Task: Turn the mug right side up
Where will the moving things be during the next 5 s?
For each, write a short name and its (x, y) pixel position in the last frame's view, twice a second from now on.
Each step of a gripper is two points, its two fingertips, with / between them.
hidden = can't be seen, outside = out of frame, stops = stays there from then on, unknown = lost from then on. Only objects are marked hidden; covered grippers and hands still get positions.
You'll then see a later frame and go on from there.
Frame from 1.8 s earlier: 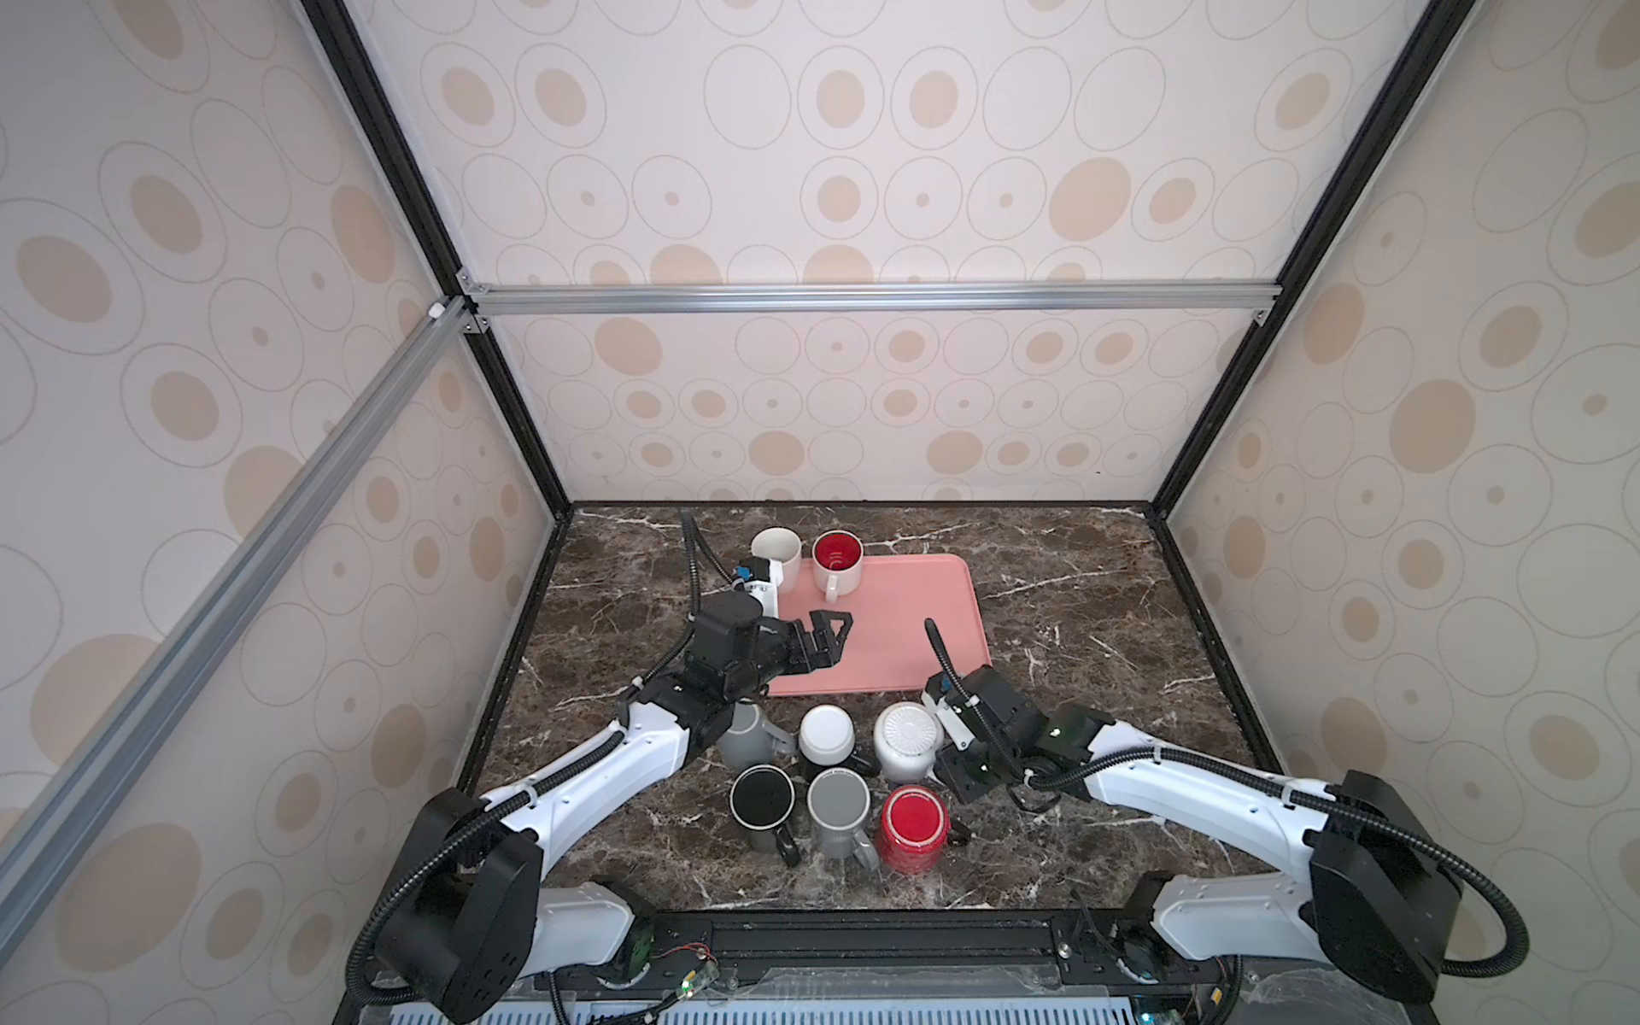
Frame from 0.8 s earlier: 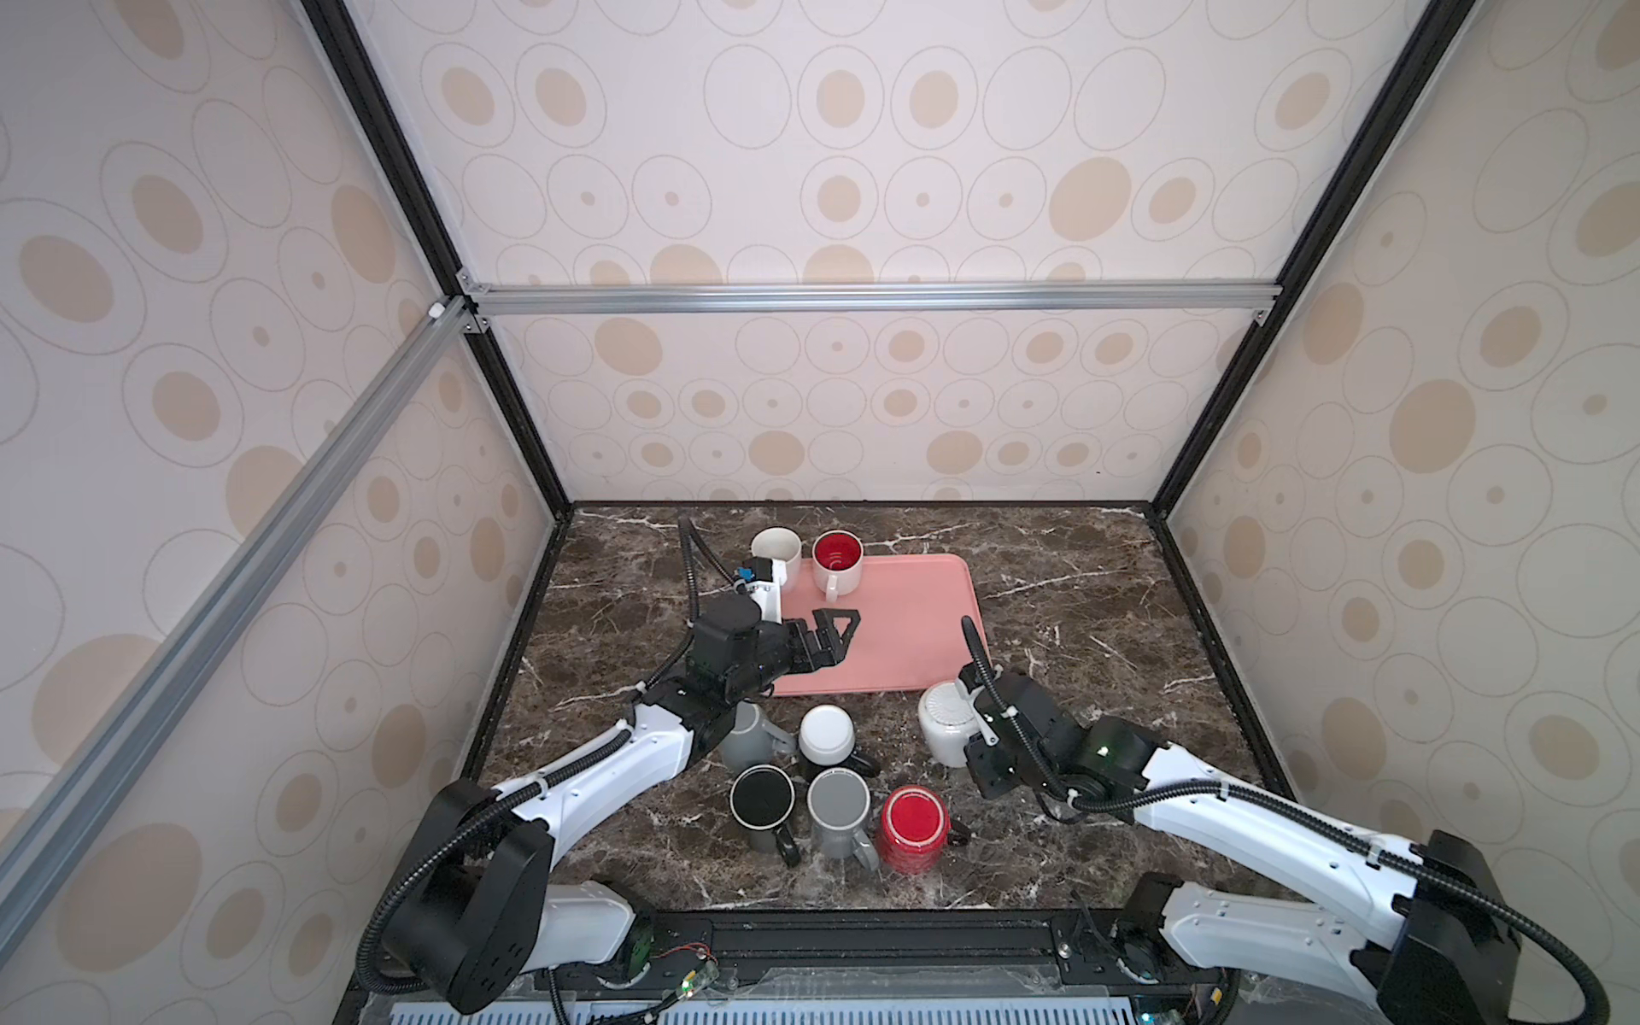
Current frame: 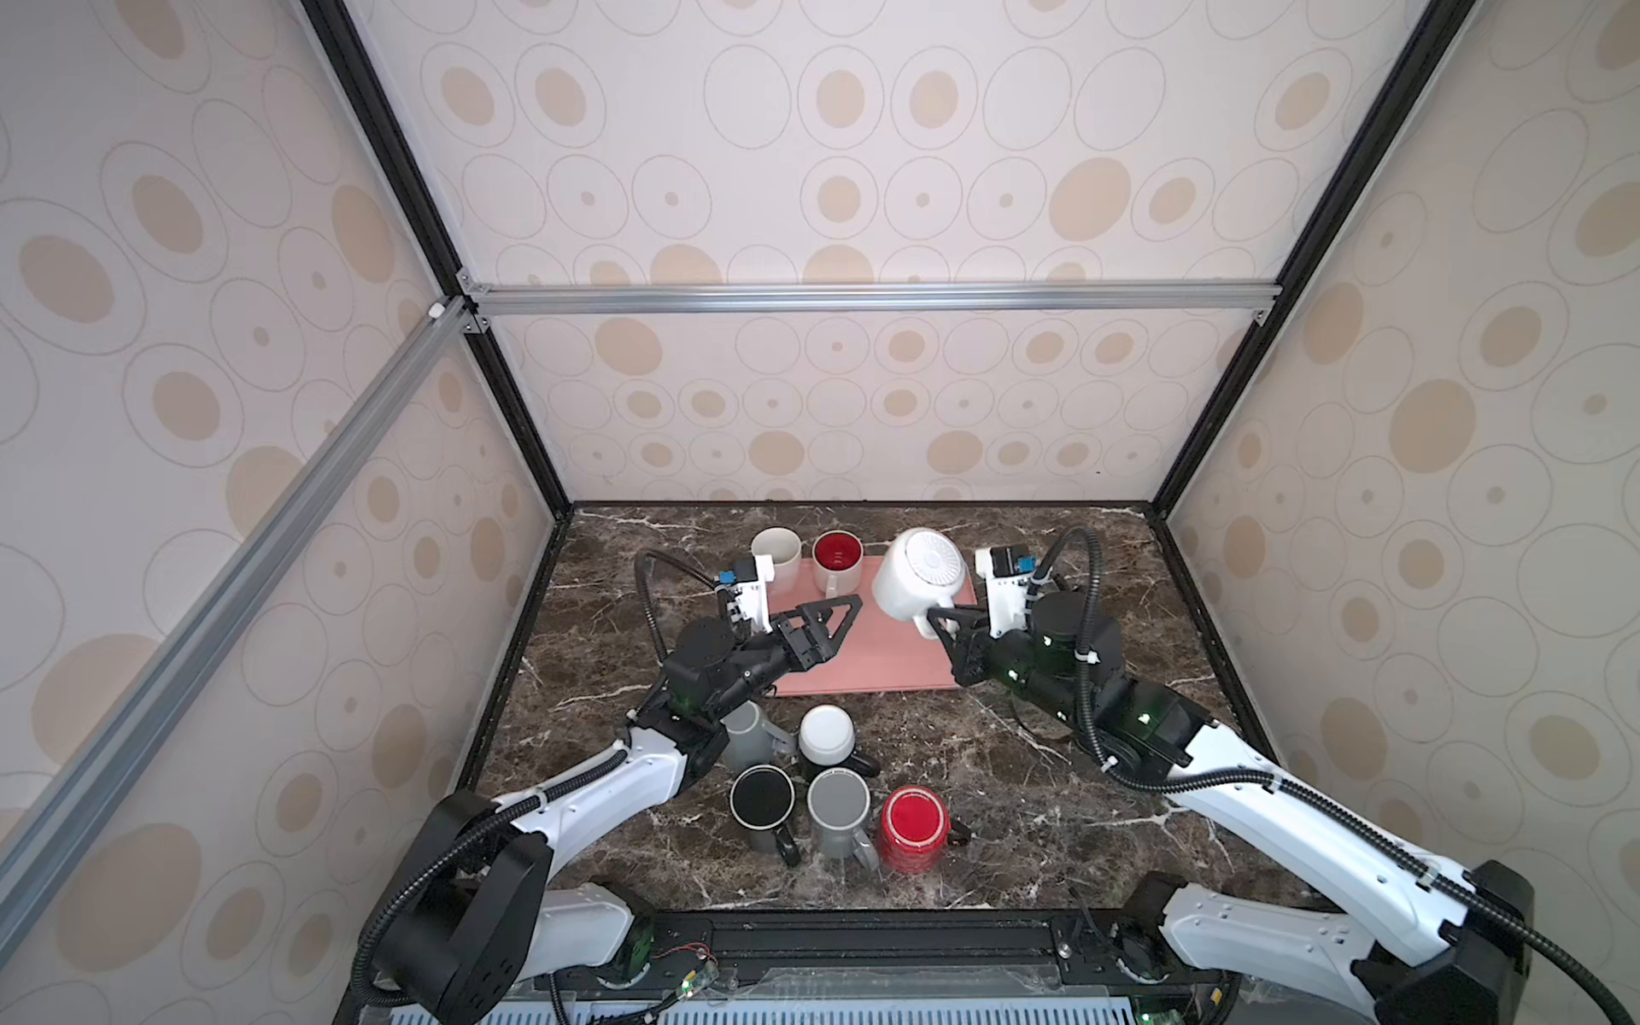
white mug: (917, 579) (884, 554) (851, 530) (817, 505) (812, 510) (835, 512) (881, 529) (903, 545) hidden hidden hidden
left gripper: (830, 602)/(861, 600) (825, 589)/(851, 590) (820, 575)/(840, 581) (815, 561)/(830, 571) (817, 559)/(828, 564) (830, 556)/(840, 559) (874, 563)/(884, 566) (901, 566)/(913, 569) (906, 574)/(918, 577) (901, 582)/(914, 584) (895, 584)/(913, 587)
right gripper: (928, 618)/(938, 612) (898, 595)/(908, 589) (868, 573)/(878, 566) (838, 551)/(848, 543) (840, 556)/(858, 548) (869, 577)/(892, 569) (957, 613)/(983, 609) (1021, 634)/(1054, 633) (1047, 641)/(1084, 641) (1053, 644)/(1092, 646) (1056, 646)/(1094, 649)

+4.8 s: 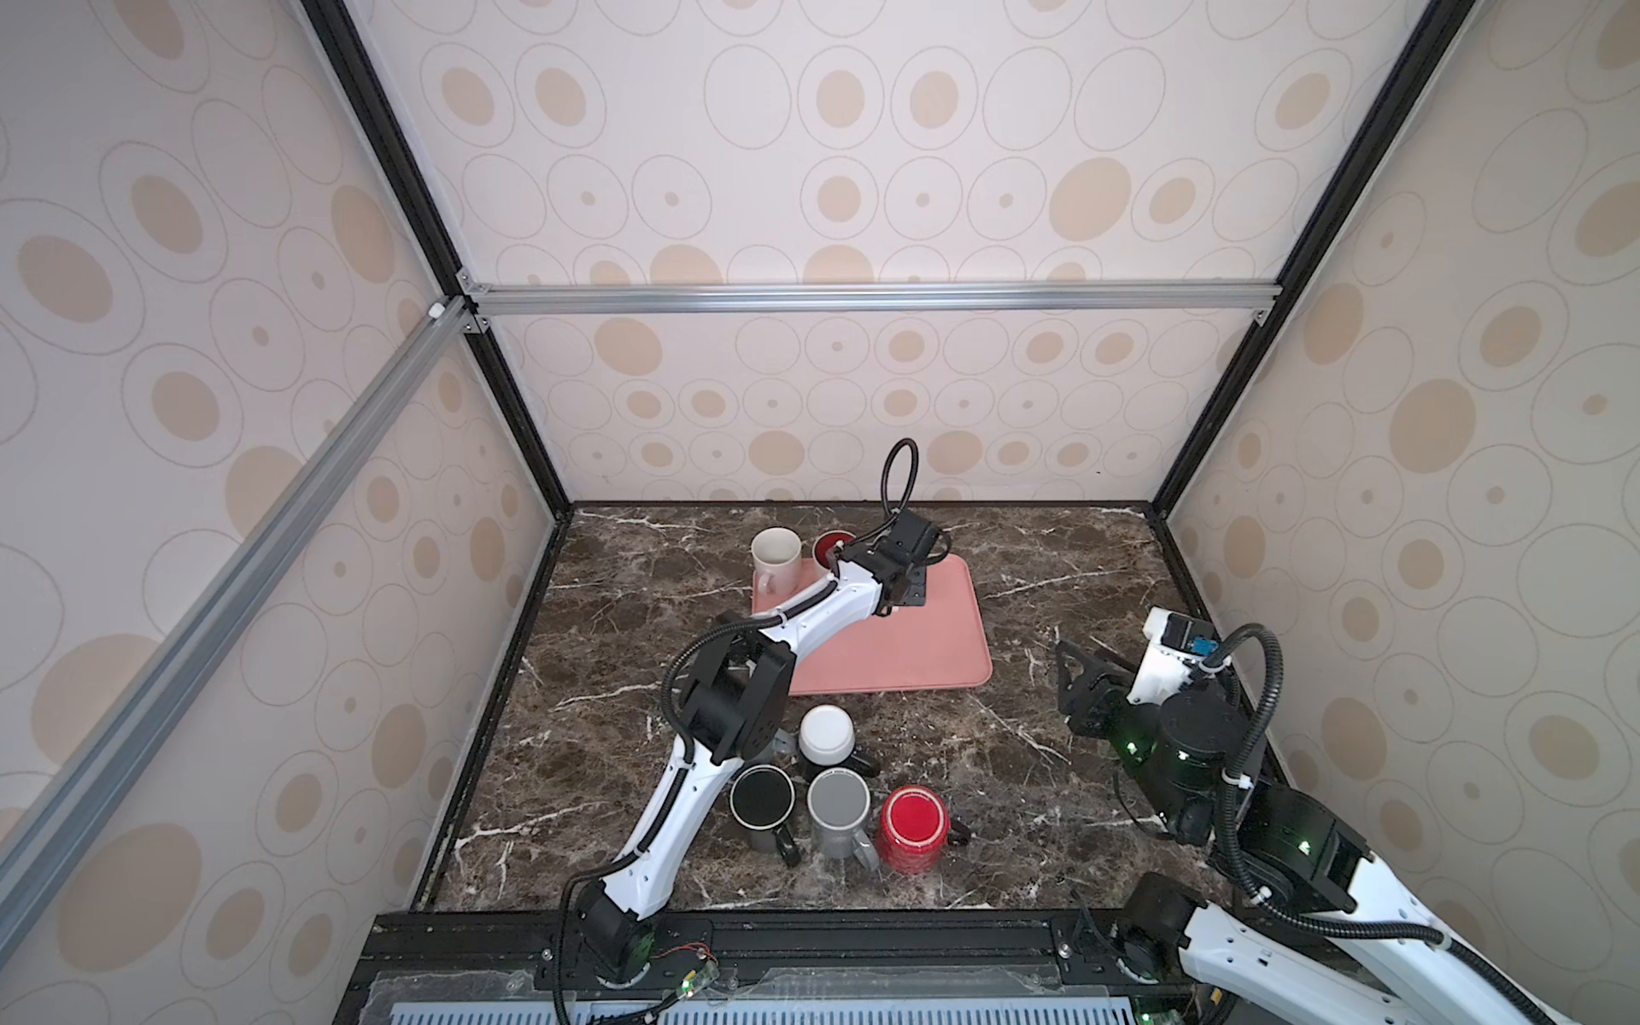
left gripper: (897, 584)/(910, 587) (892, 584)/(917, 587) (879, 577)/(910, 579) (866, 569)/(902, 572) (848, 579)/(885, 581) (829, 597)/(865, 597) (822, 599)/(861, 597) stops
right gripper: (1056, 646)/(1094, 648) (1056, 646)/(1094, 651) (1012, 704)/(1046, 700) (968, 763)/(998, 749) (940, 810)/(971, 787) (927, 844)/(961, 816) (934, 863)/(963, 836) (941, 870)/(963, 848) (949, 860)/(963, 846) (955, 849)/(968, 836) (953, 845)/(966, 832)

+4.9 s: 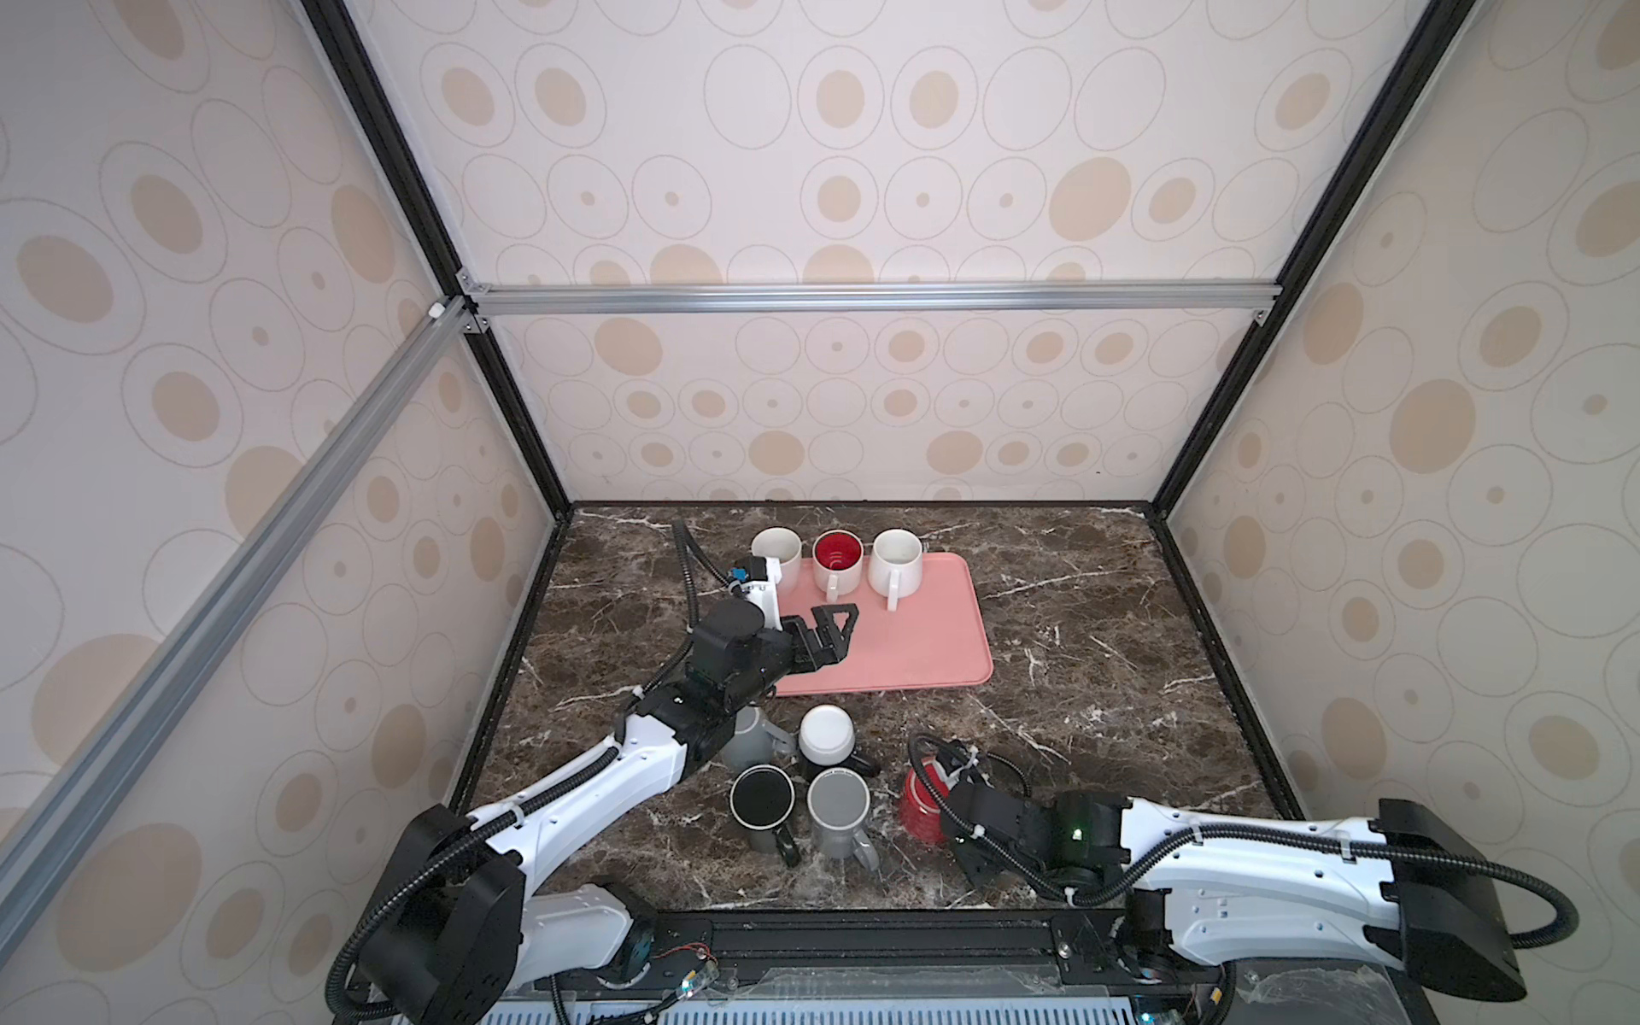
red mug: (933, 807) (933, 799) (935, 792) (947, 760) (944, 636) (920, 553) (902, 526) (886, 527) (888, 529) (909, 533) (938, 539)
left gripper: (815, 607)/(858, 607) (815, 607)/(858, 607) (817, 610)/(858, 610) (820, 608)/(863, 605) (833, 598)/(868, 596) (848, 587)/(876, 592) (864, 580)/(879, 594) (868, 577)/(879, 588) (873, 578)/(879, 586) (886, 577)/(895, 583) (916, 571)/(926, 577)
right gripper: (953, 846)/(966, 833) (951, 838)/(963, 828) (953, 833)/(966, 823) (962, 801)/(975, 791) (943, 682)/(954, 674) (912, 600)/(922, 592) (894, 573)/(902, 565) (881, 573)/(888, 566) (882, 579)/(894, 568) (936, 590)/(956, 582) (1028, 613)/(1058, 612)

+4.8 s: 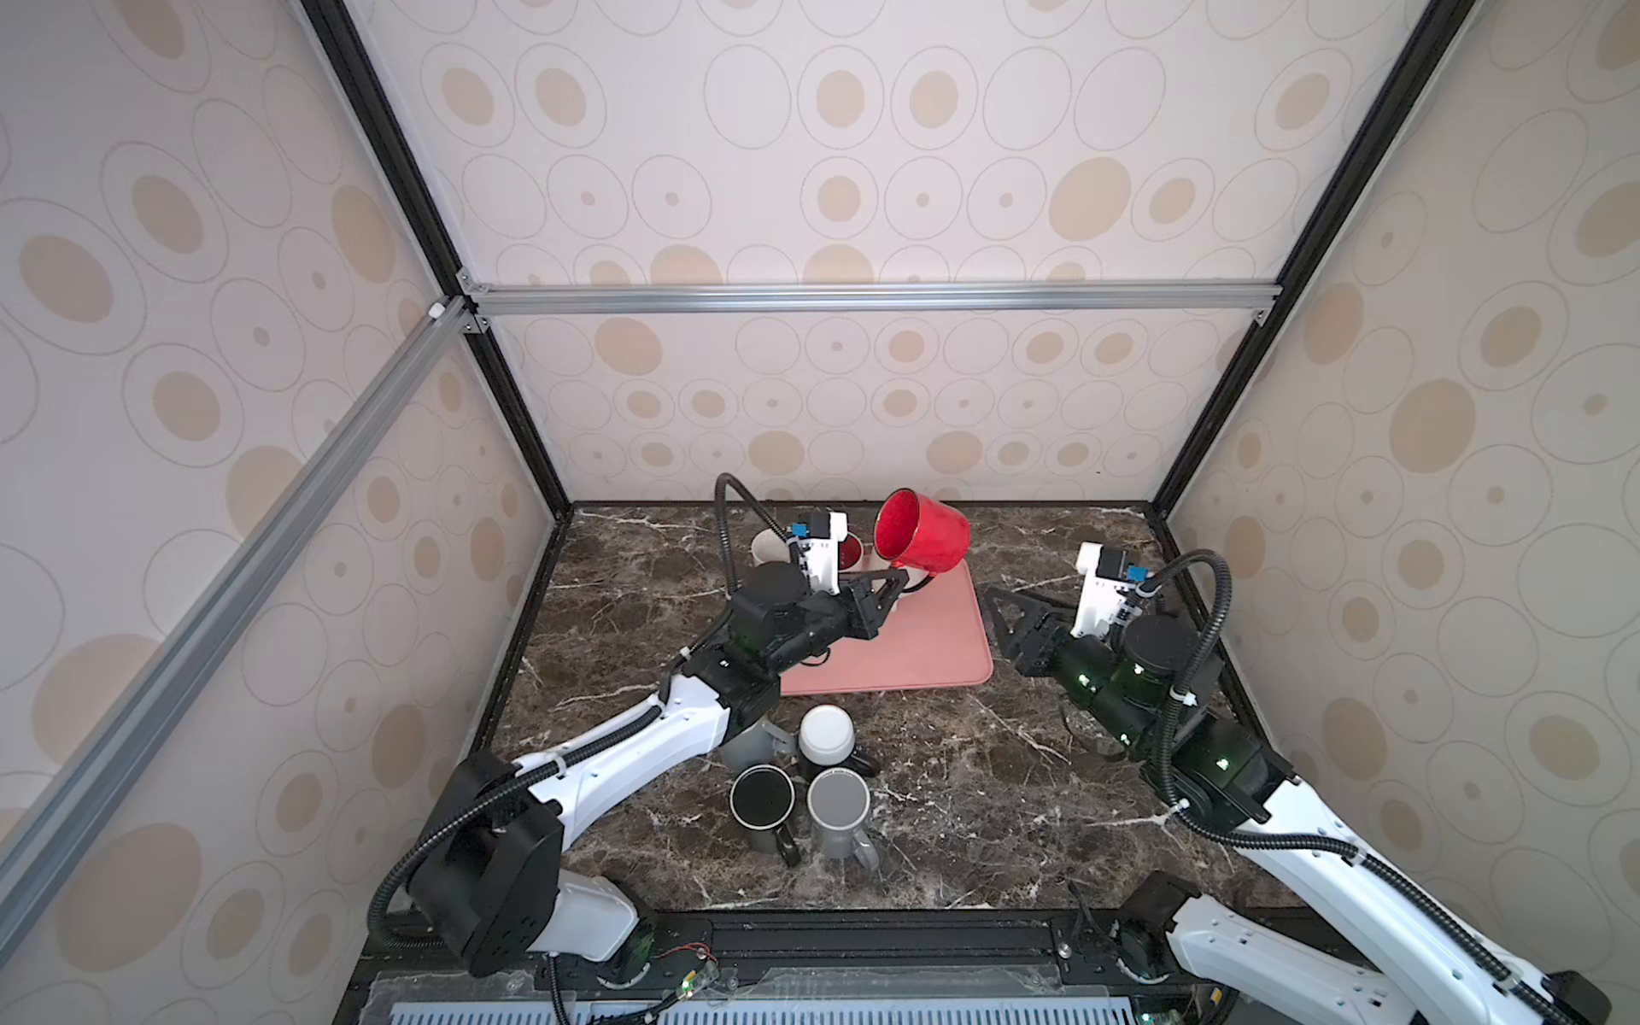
red mug: (922, 533) (956, 546) hidden hidden hidden hidden (946, 564) stops
left gripper: (897, 571)/(907, 577) (938, 571)/(948, 577) (947, 577)/(958, 582) (956, 582)/(969, 587) (950, 579)/(971, 586) (941, 575)/(971, 585) (933, 548)/(968, 557) (896, 553)/(929, 555) (836, 605)/(869, 595) (800, 634)/(832, 619) (792, 637)/(822, 621)
right gripper: (987, 597)/(1012, 592) (1076, 630)/(1110, 635) (1095, 647)/(1131, 655) (1115, 664)/(1153, 674) (1113, 665)/(1151, 674) (1111, 666)/(1149, 674) (1090, 671)/(1122, 675) (993, 700)/(1023, 693) (903, 751)/(933, 732) (864, 771)/(887, 752) (857, 765)/(873, 752)

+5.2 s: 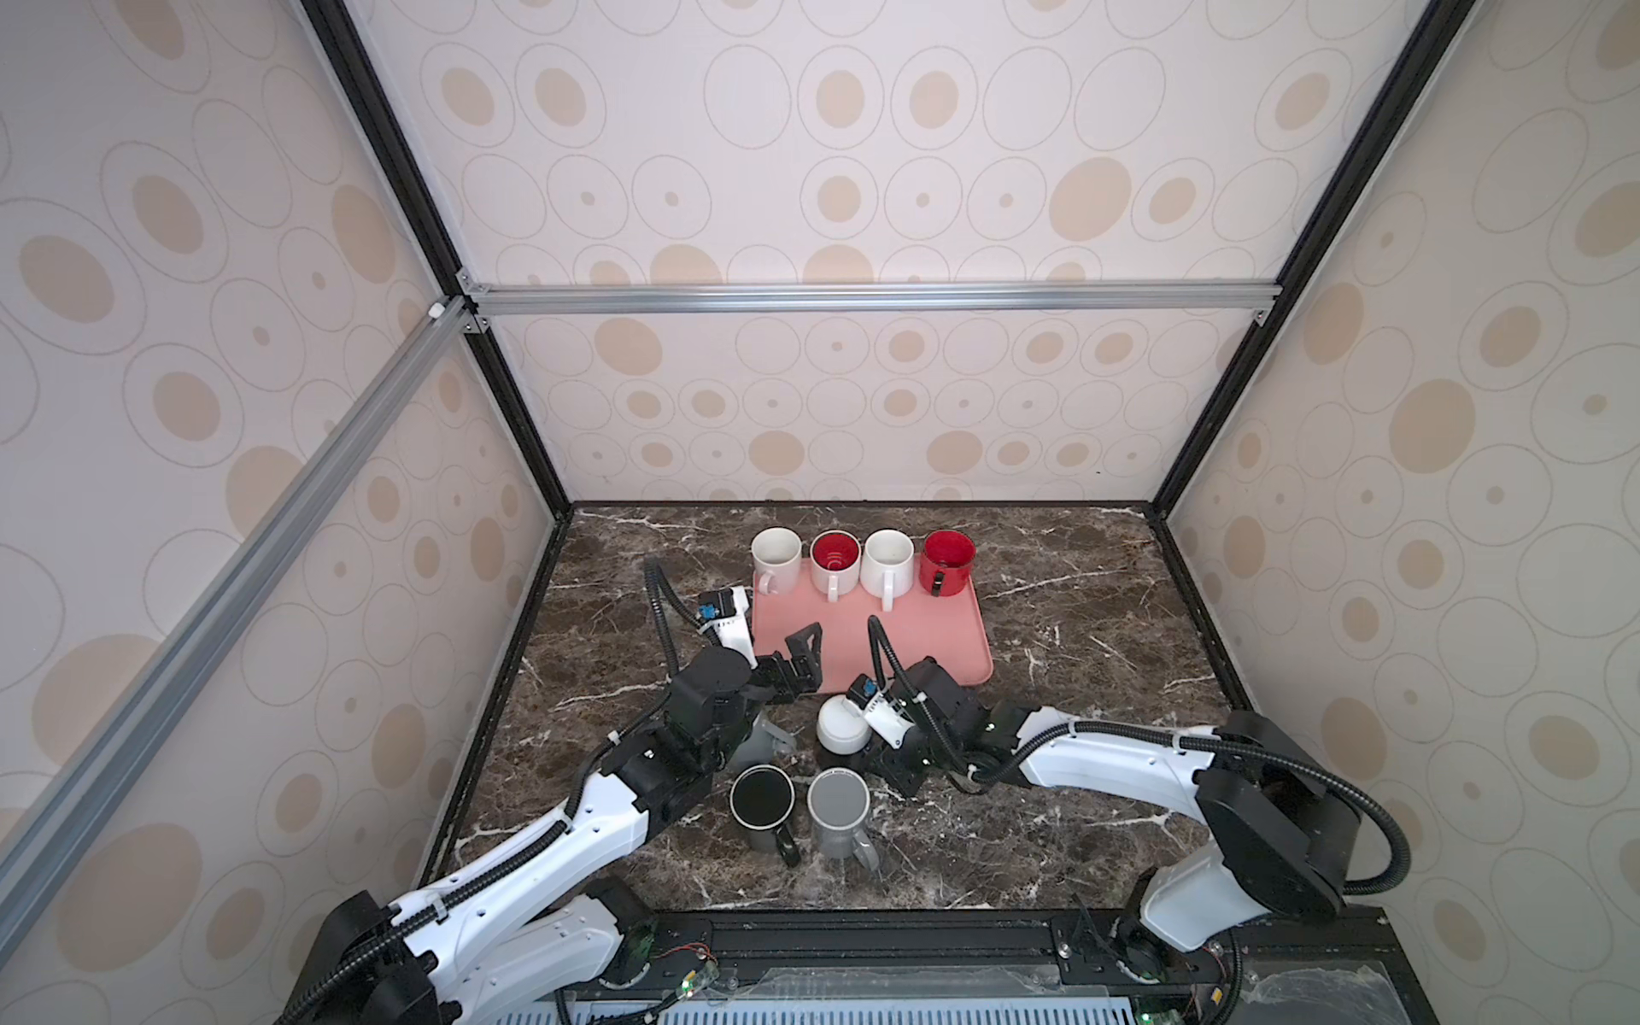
black and white mug: (846, 735) (905, 743) (905, 743) (911, 736) (917, 705) (903, 600) (894, 531) (862, 537) (848, 551) (838, 560) (828, 570)
left gripper: (789, 638)/(820, 623) (792, 641)/(823, 628) (792, 641)/(825, 628) (796, 641)/(830, 630) (802, 638)/(840, 628) (806, 624)/(856, 623) (835, 609)/(863, 621) (848, 600)/(861, 616) (845, 604)/(858, 613) (833, 609)/(845, 617) (821, 614)/(832, 620)
right gripper: (861, 764)/(874, 753) (922, 776)/(935, 766) (923, 774)/(935, 763) (925, 769)/(938, 759) (928, 741)/(940, 730) (903, 644)/(913, 637) (889, 577)/(898, 570) (862, 583)/(870, 576) (856, 597)/(867, 589) (877, 606)/(891, 597) (897, 616)/(915, 604)

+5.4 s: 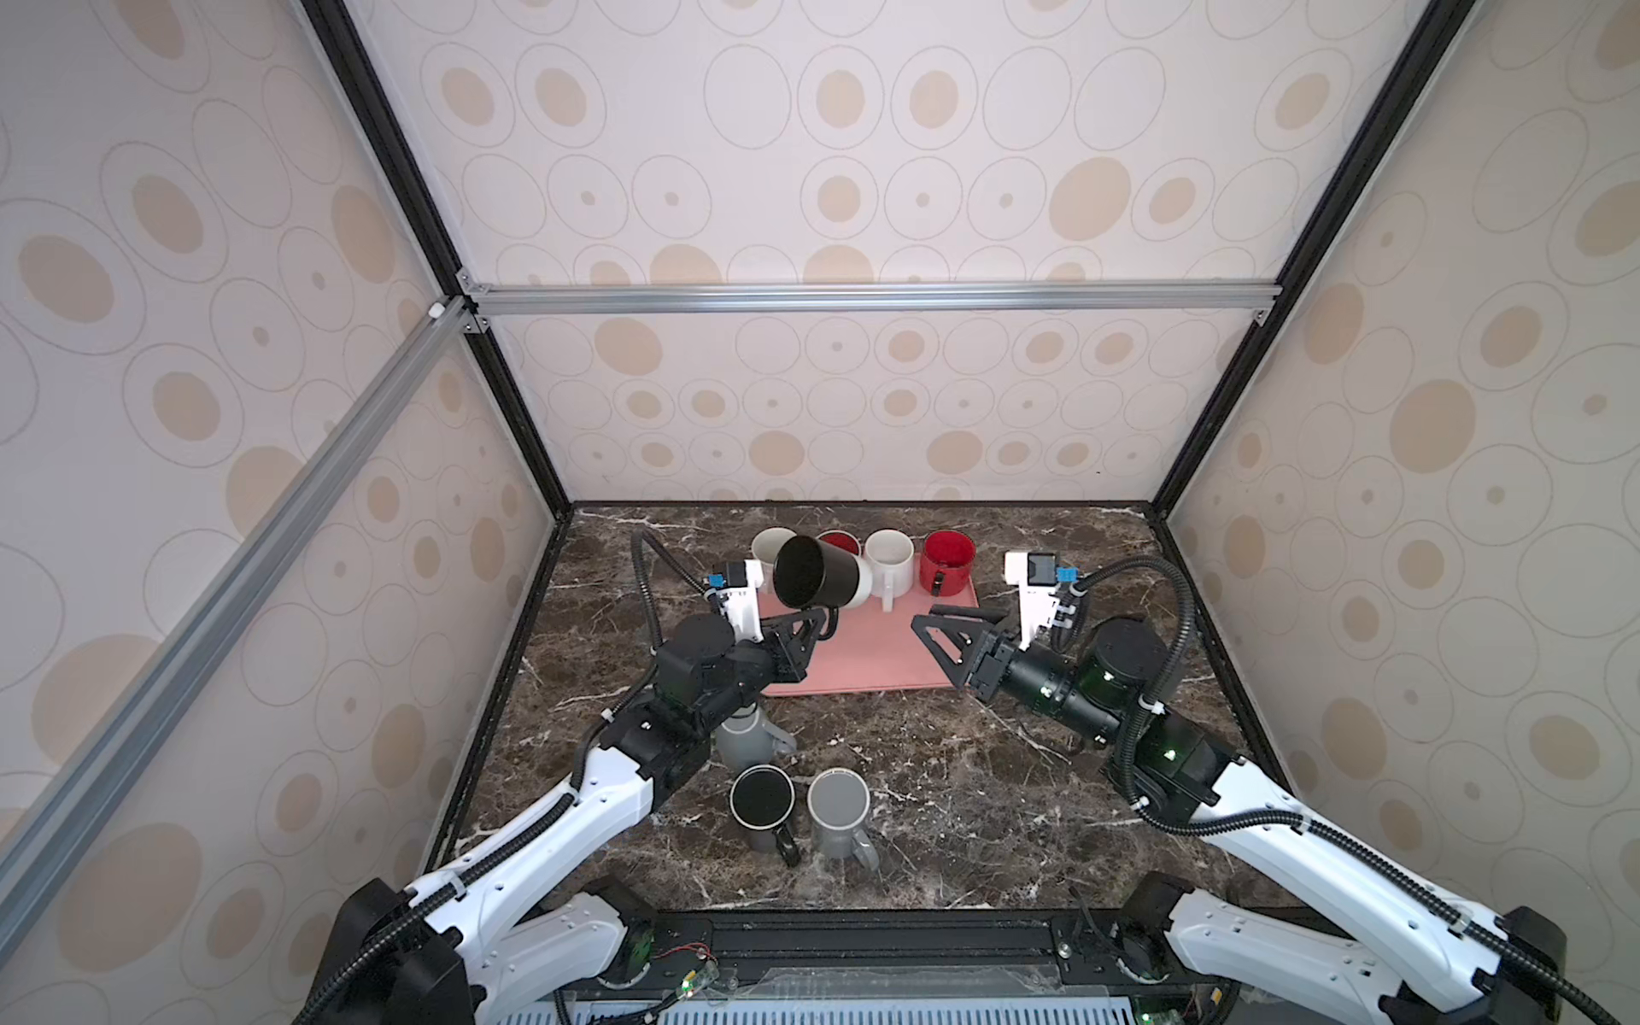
black and white mug: (820, 577) (789, 599) (775, 617) (777, 631) stops
left gripper: (812, 618)/(823, 623) (785, 634)/(797, 637) (771, 651)/(784, 653) (769, 664)/(782, 667) (767, 667)/(785, 671) (764, 664)/(794, 669) (776, 613)/(805, 615) (768, 603)/(798, 597) (755, 613)/(786, 603) stops
right gripper: (912, 623)/(933, 610) (918, 634)/(942, 623) (924, 641)/(951, 631) (928, 643)/(956, 633) (928, 645)/(956, 635) (928, 651)/(956, 640) (913, 706)/(945, 689) (889, 807)/(920, 781) (864, 863)/(893, 832) (853, 862)/(878, 837) (851, 858)/(871, 838)

